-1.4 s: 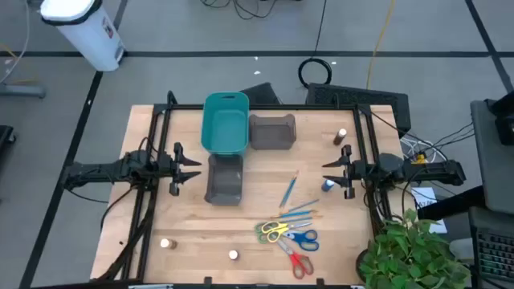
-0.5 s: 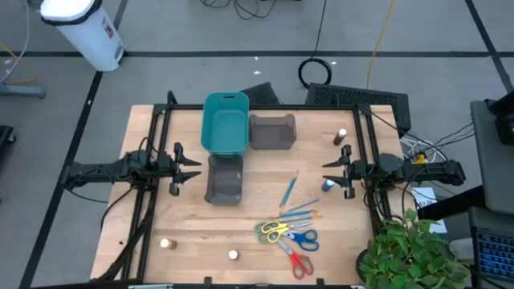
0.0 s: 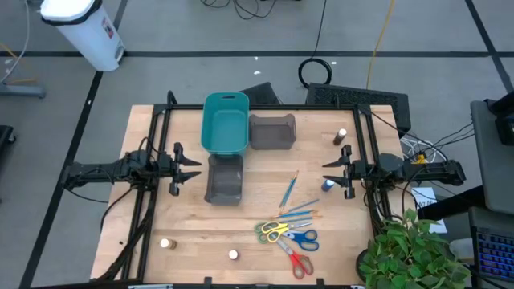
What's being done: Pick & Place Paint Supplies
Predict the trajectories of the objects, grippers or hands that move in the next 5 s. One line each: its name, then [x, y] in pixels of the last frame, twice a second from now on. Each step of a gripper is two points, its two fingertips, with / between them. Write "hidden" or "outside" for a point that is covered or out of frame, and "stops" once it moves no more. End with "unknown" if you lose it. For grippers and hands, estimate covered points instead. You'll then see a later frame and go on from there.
robot's left gripper: [201, 165]/[201, 173] [201, 165]/[201, 173] [201, 165]/[201, 173] [201, 165]/[201, 173] [201, 165]/[201, 173] [200, 162]/[199, 170] [197, 166]/[193, 175] [191, 207]/[186, 220] [164, 226]/[165, 239] [155, 234]/[157, 247] [157, 233]/[158, 247]

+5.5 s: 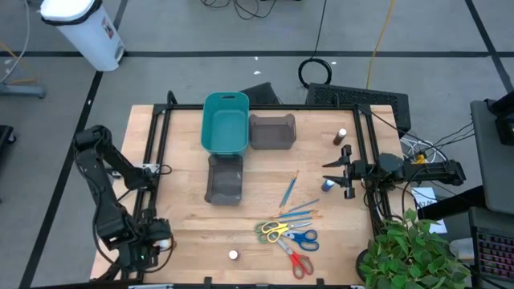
orange-brown paint bottle with white cap: [168, 244] hidden hidden hidden hidden hidden hidden hidden [190, 224] [205, 193] [210, 163]
robot's left gripper: [161, 233]/[161, 247] [164, 237]/[163, 251] [167, 236]/[165, 250] [166, 238]/[165, 248] [166, 237]/[165, 249] [166, 239]/[165, 247] [166, 239]/[165, 247] [173, 236]/[174, 243] [189, 217]/[190, 224] [201, 186]/[203, 192] [209, 152]/[212, 157]

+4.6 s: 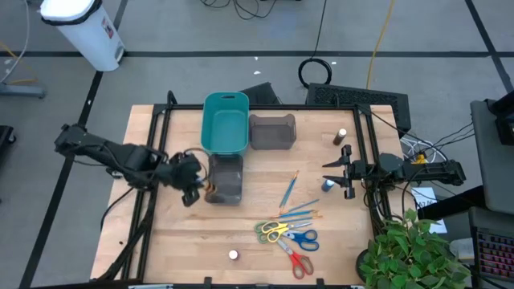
orange-brown paint bottle with white cap: [208, 186] [211, 157] [214, 128] [217, 100] hidden hidden hidden [219, 105] hidden [230, 112] [231, 113]
robot's left gripper: [202, 179]/[204, 185] [211, 141]/[214, 146] [215, 89]/[219, 94] [210, 89]/[214, 92] [212, 97]/[216, 100] [212, 104]/[216, 107] [212, 109]/[216, 112] [212, 106]/[219, 111] [213, 104]/[221, 110] [215, 102]/[223, 109] [223, 101]/[230, 110]

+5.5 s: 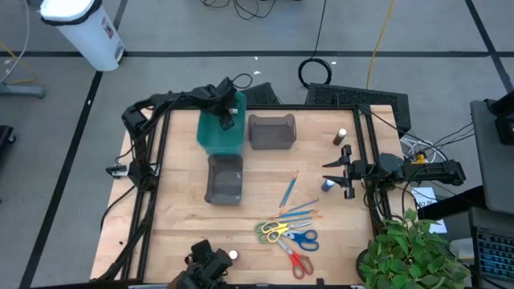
orange-brown paint bottle with white cap: [229, 112] hidden [215, 122] [217, 123] [220, 124] [224, 125] [217, 132] [219, 141] [221, 149] [227, 157] [238, 172]
robot's left gripper: [221, 108]/[225, 117] [223, 115]/[227, 124] [226, 119]/[228, 126] [227, 118]/[228, 123] [231, 102]/[233, 108] [229, 116]/[229, 122] [216, 128]/[215, 135] [219, 138]/[217, 145] [221, 144]/[218, 151] [227, 153]/[224, 160] [238, 167]/[236, 175]
robot's right gripper: [322, 177]/[322, 169] [322, 177]/[322, 169] [322, 177]/[322, 169] [322, 177]/[322, 169] [322, 177]/[322, 169] [322, 177]/[322, 169] [323, 170]/[324, 161] [339, 186]/[336, 176] [332, 184]/[329, 174] [285, 183]/[286, 167] [247, 182]/[251, 163]

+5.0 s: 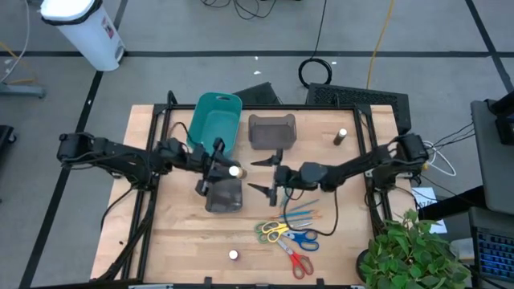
orange-brown paint bottle with white cap: [238, 172] [248, 174] [251, 173] [251, 171] [251, 173] [251, 173] [250, 168] [230, 119] hidden hidden hidden
robot's left gripper: [238, 167]/[236, 175] [252, 172]/[249, 180] [252, 167]/[248, 180] [246, 154]/[243, 174] [252, 158]/[248, 176] [251, 166]/[247, 178] [250, 163]/[248, 170] [228, 111]/[229, 118] [209, 94]/[212, 98] [211, 100]/[214, 103] [210, 101]/[213, 105]
robot's right gripper: [247, 182]/[251, 163] [245, 180]/[248, 166] [246, 180]/[247, 173] [247, 175]/[248, 169] [247, 176]/[248, 170] [247, 176]/[248, 170] [247, 176]/[248, 169] [257, 178]/[261, 162] [268, 174]/[271, 159] stops

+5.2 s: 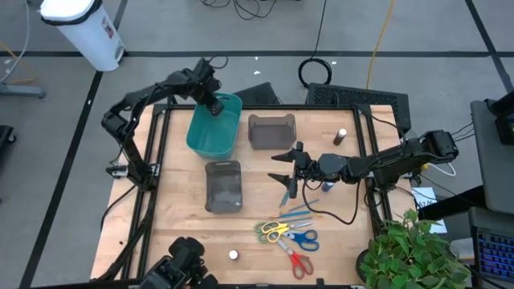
robot's left gripper: [211, 102]/[215, 106] [211, 106]/[215, 109] [208, 107]/[213, 112] [207, 104]/[212, 109] [192, 105]/[198, 110] [176, 130]/[183, 134] [176, 135]/[183, 139] [181, 139]/[187, 144] [183, 141]/[189, 147] [186, 137]/[191, 143] [201, 189]/[196, 200]

